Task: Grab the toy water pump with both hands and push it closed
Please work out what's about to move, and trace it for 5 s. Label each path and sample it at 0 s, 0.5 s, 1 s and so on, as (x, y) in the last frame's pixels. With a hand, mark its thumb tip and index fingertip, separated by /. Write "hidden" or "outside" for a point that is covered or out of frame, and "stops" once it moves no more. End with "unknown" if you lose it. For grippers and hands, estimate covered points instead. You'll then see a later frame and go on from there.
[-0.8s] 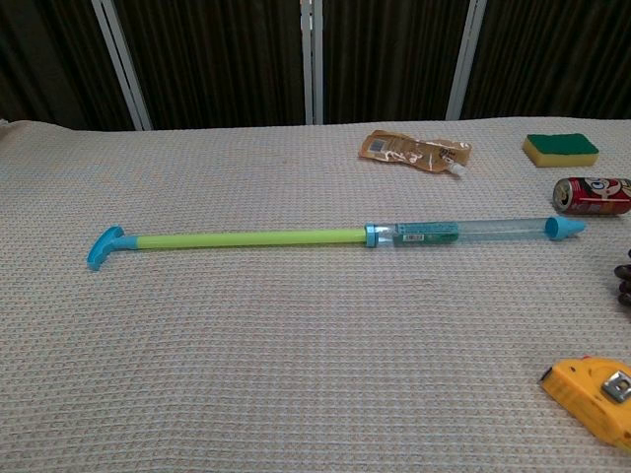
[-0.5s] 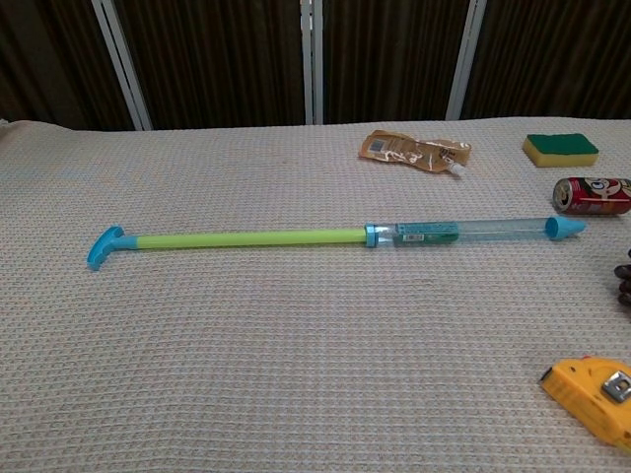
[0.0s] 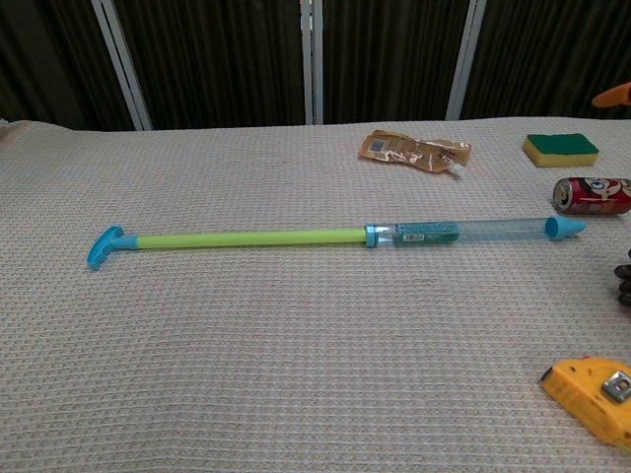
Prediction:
green and blue toy water pump: (337, 236) (337, 236) (337, 236) (340, 239) (341, 243) (342, 246) (346, 246) (344, 246) (345, 241) (344, 228) (348, 229)
left robot hand: outside outside outside outside outside (84, 241)/(112, 200) (124, 254)/(143, 229) (134, 256)/(146, 238) (136, 246)/(145, 232) (166, 230)/(175, 215) (212, 236)/(221, 220)
right robot hand: (629, 172)/(594, 102) (550, 227)/(516, 175) (523, 245)/(499, 209) (518, 247)/(507, 223) (519, 251)/(511, 229) (522, 255)/(514, 233) (525, 255)/(518, 233) (524, 253)/(516, 232) (524, 252)/(514, 231) (484, 244)/(474, 221) (445, 242)/(435, 218)

